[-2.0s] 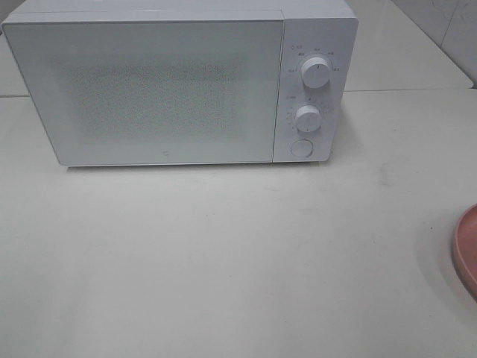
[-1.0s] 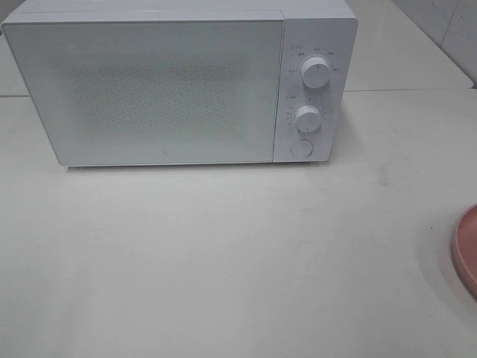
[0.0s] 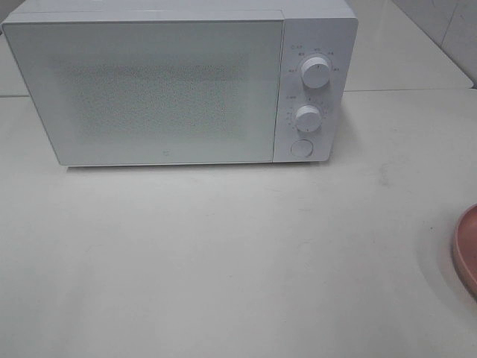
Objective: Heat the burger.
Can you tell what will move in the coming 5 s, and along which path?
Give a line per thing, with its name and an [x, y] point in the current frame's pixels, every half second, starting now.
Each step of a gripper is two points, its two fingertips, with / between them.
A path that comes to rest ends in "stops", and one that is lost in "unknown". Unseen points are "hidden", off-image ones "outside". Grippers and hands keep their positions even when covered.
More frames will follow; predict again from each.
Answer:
black robot gripper: outside outside [452, 119]/[456, 119] [446, 142]/[450, 142] [399, 153]/[403, 153] [375, 177]/[380, 177] [362, 173]/[366, 173] [347, 173]/[351, 173] [341, 175]/[345, 175] stops

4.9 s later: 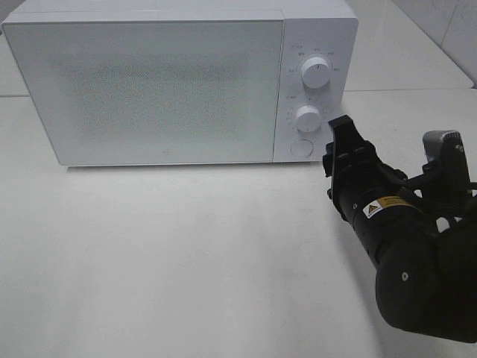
white microwave door: [154, 92] [154, 92] [154, 92] [154, 92] [154, 92] [154, 92] [154, 92] [153, 96] [136, 118] [102, 148] [94, 153]
black robot gripper: [341, 173]/[344, 177] [339, 174]/[339, 178] [329, 167]/[329, 172] [318, 159]/[318, 163] [307, 152]/[307, 155] [304, 149]/[304, 153] stops

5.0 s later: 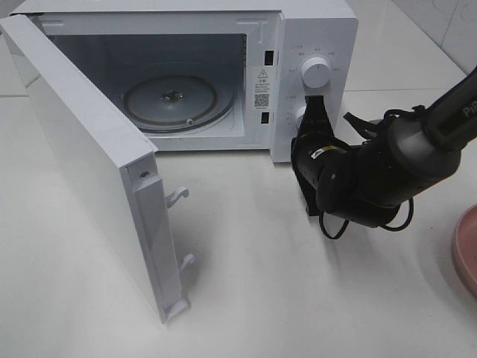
black robot gripper: [302, 146]/[302, 150] [310, 159]/[312, 163] [312, 204]/[332, 208] [329, 251]/[364, 252] [369, 268]/[408, 261] [416, 260]/[459, 247] [427, 271]/[472, 255] [426, 281]/[472, 262] [449, 281]/[465, 270] [457, 282]/[465, 273] [473, 282]/[476, 274]

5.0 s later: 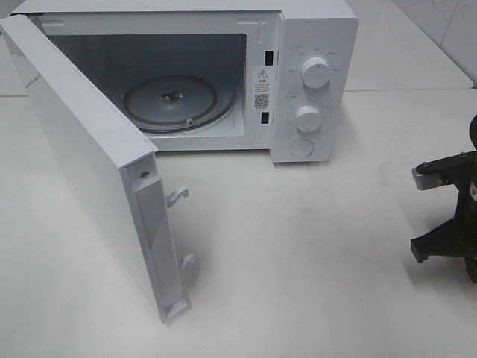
pink plate: [476, 248] hidden hidden hidden [476, 207] [459, 208] [416, 200] [383, 189] [348, 186] [316, 185] [302, 184]
burger: hidden hidden hidden hidden hidden [467, 175] [417, 165] [373, 149] [332, 145] [296, 146] [283, 149]
black robot gripper: [473, 282]/[476, 274] [476, 280]/[476, 272] [476, 270]/[476, 262] [476, 260]/[476, 251] [476, 250]/[476, 240] [459, 234]/[462, 221] [443, 214]/[446, 199] [413, 196]/[415, 181] [385, 186]/[387, 171] [356, 177]/[358, 163] [348, 169]/[349, 156]

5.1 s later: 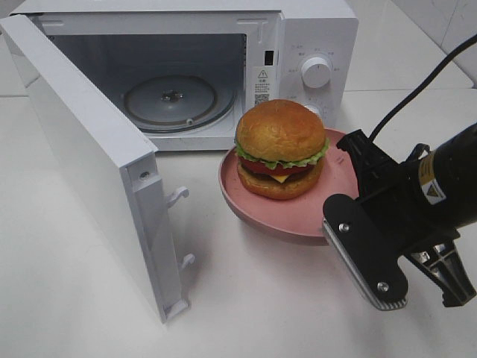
pink plate: [300, 183] [274, 174] [248, 165] [223, 156] [210, 146] [197, 136] [180, 116] [173, 111] [168, 106] [165, 104] [161, 100]
burger: [281, 149] [256, 140] [231, 130] [206, 121] [193, 117] [179, 113] [164, 92] [159, 89] [154, 83] [151, 81] [147, 77]
black robot gripper: [347, 168]/[348, 154] [326, 157]/[326, 144] [305, 145]/[305, 133] [283, 134]/[283, 122] [262, 127]/[262, 116] [240, 120]/[240, 110] [218, 102]/[218, 92] [207, 100]/[207, 90] [197, 95]/[197, 86] [190, 94]/[190, 85] [183, 91]/[183, 82]

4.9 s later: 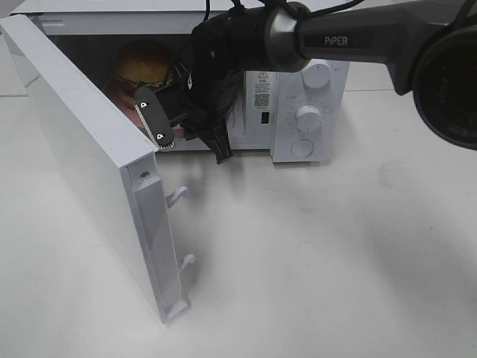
black robot gripper: [184, 91]/[184, 82] [180, 89]/[180, 81] [188, 112]/[186, 78] [214, 153]/[199, 85] [245, 173]/[232, 96] [285, 190]/[290, 123] [325, 207]/[349, 149] outside outside outside outside

